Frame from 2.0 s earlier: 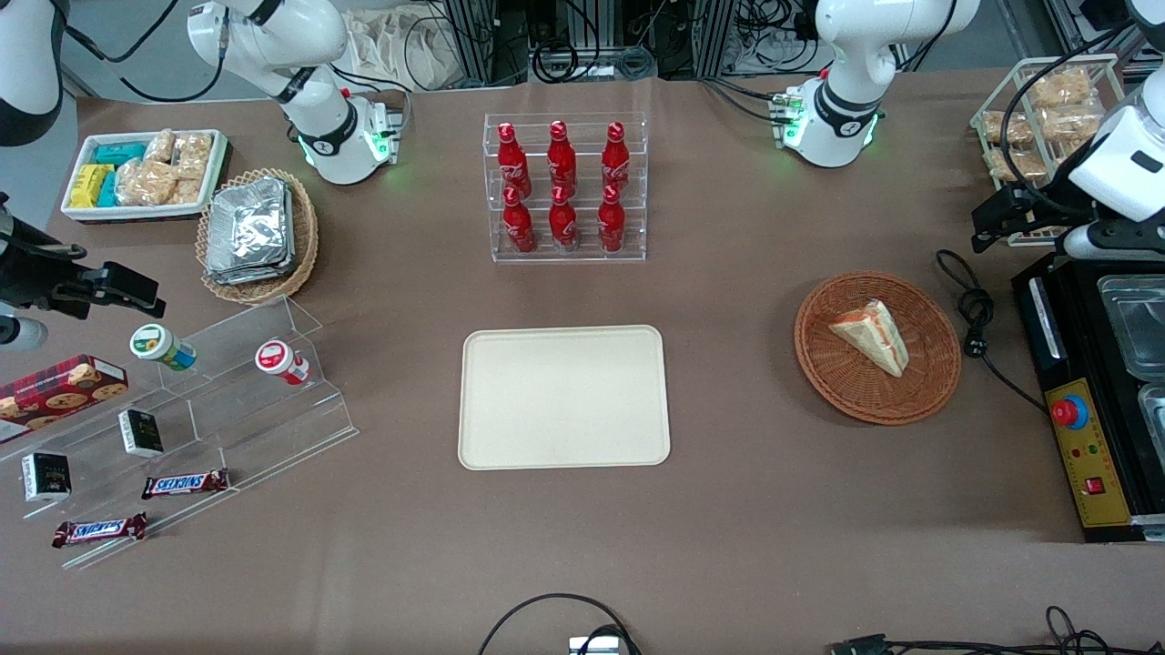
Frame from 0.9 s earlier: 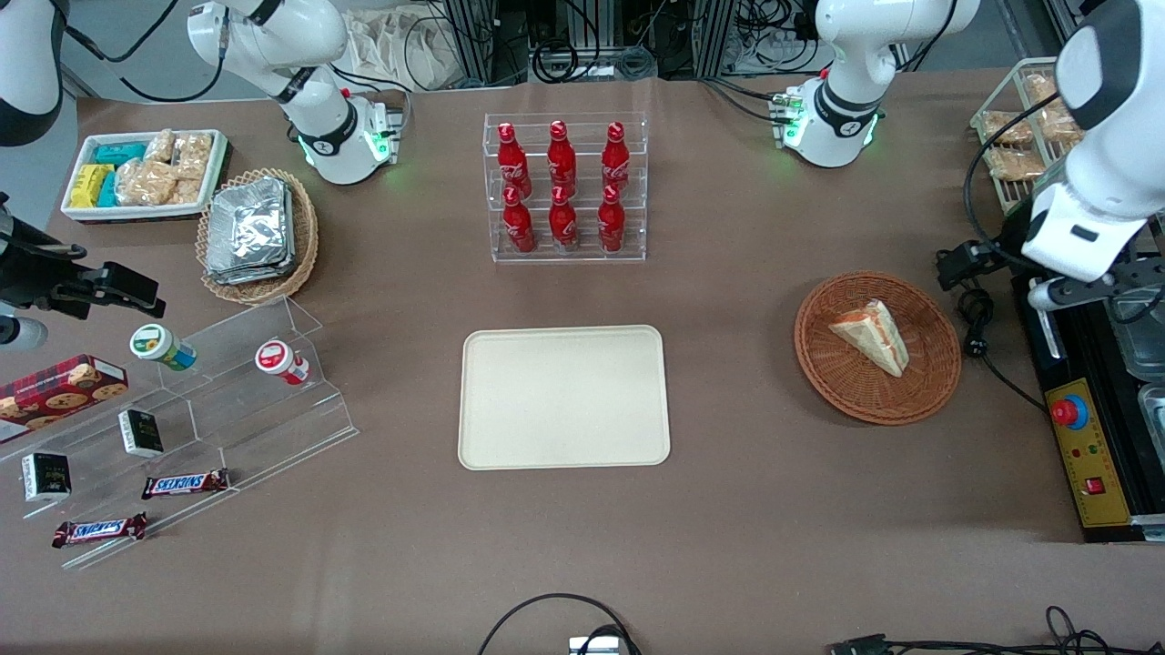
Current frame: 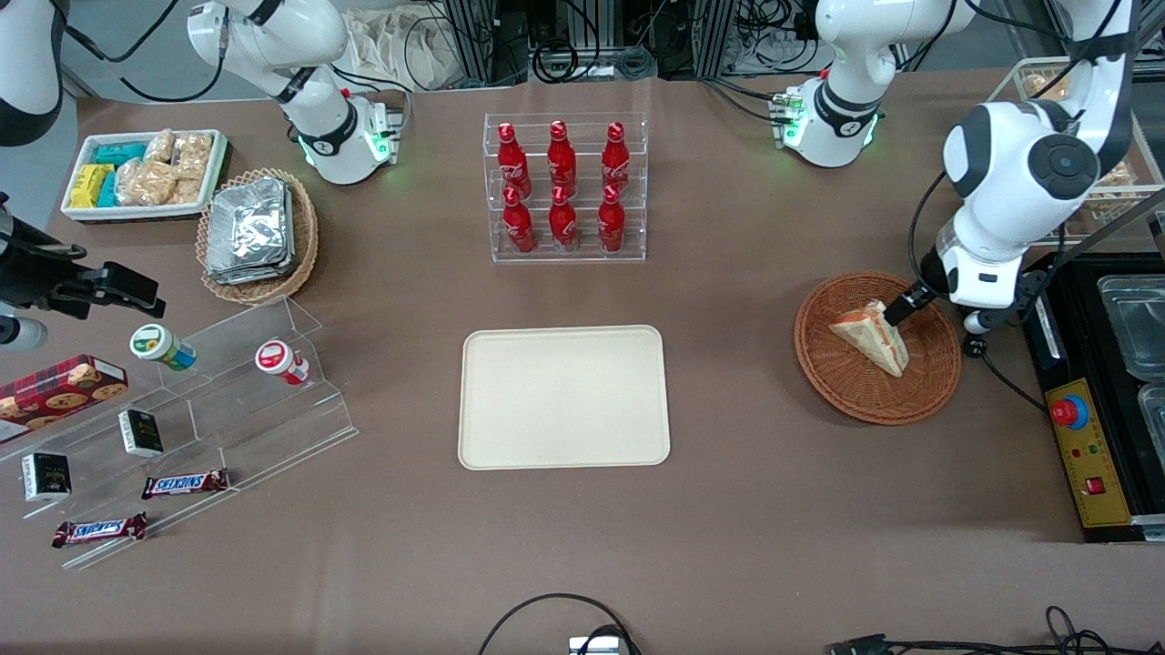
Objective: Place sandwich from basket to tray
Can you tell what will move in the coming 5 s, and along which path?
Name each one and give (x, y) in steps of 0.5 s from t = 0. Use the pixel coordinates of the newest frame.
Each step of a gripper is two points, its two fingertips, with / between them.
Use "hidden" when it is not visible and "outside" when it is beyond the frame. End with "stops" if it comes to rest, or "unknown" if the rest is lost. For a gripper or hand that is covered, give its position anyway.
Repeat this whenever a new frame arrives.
triangular sandwich: (874, 337) (874, 337) (874, 337) (874, 337) (870, 339) (873, 334) (859, 332) (825, 345) (787, 363) (747, 382) (695, 388)
gripper: (891, 321)/(930, 291) (879, 323)/(911, 293) (869, 334)/(897, 303) (862, 341)/(885, 312) (864, 334)/(872, 325) (867, 326)/(876, 319) (857, 315)/(866, 313) (831, 319)/(841, 320) (788, 339)/(798, 340) (740, 363)/(750, 363) (687, 367)/(697, 368)

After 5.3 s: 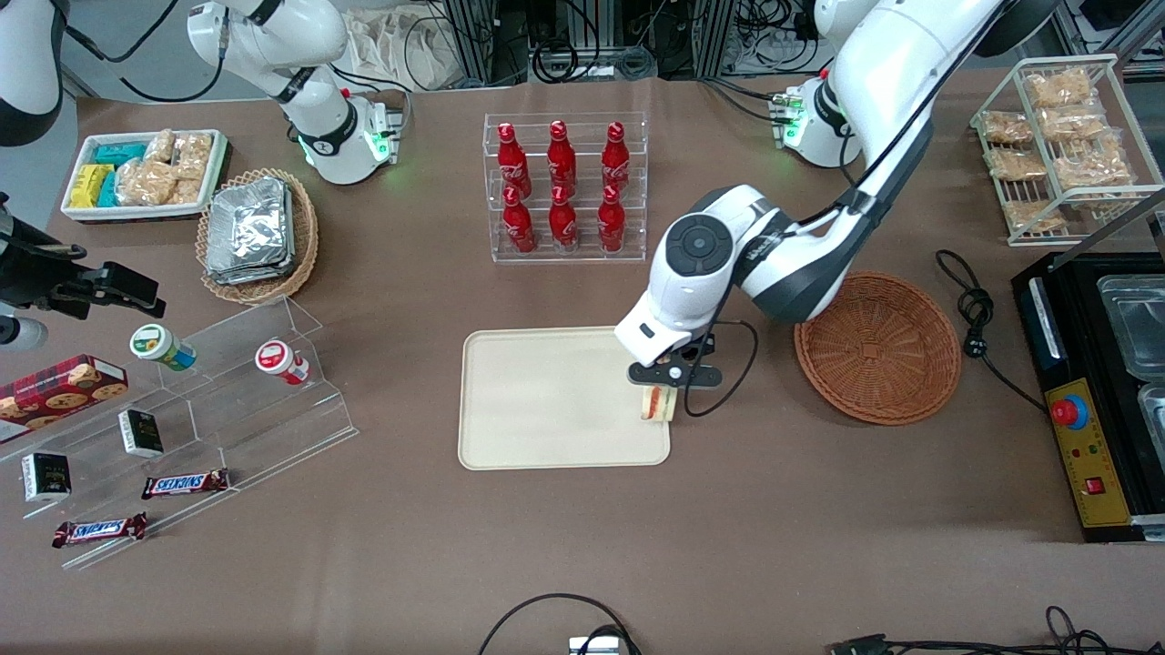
triangular sandwich: (659, 382) (639, 379) stops
gripper: (658, 361)/(667, 361) (640, 359)/(648, 360) (632, 369)/(641, 370) (629, 372)/(640, 372) (612, 371)/(655, 374) (609, 387)/(659, 387) (662, 427)/(719, 417) (768, 451)/(827, 429) (839, 440)/(903, 419) (870, 425)/(940, 411) (942, 379)/(1018, 370)

